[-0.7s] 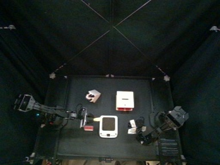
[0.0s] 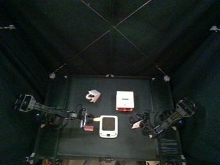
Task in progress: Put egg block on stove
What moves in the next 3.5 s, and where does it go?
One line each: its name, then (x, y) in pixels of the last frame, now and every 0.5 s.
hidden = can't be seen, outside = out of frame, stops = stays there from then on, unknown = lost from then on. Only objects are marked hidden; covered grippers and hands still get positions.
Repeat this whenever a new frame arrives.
yellow and white egg block: (98, 120) (99, 120) (101, 121) (105, 122) (107, 122) stops
robot's left gripper: (94, 120) (94, 120) (99, 122) (103, 122) (105, 122) stops
robot's right gripper: (133, 116) (127, 122) (125, 123) stops

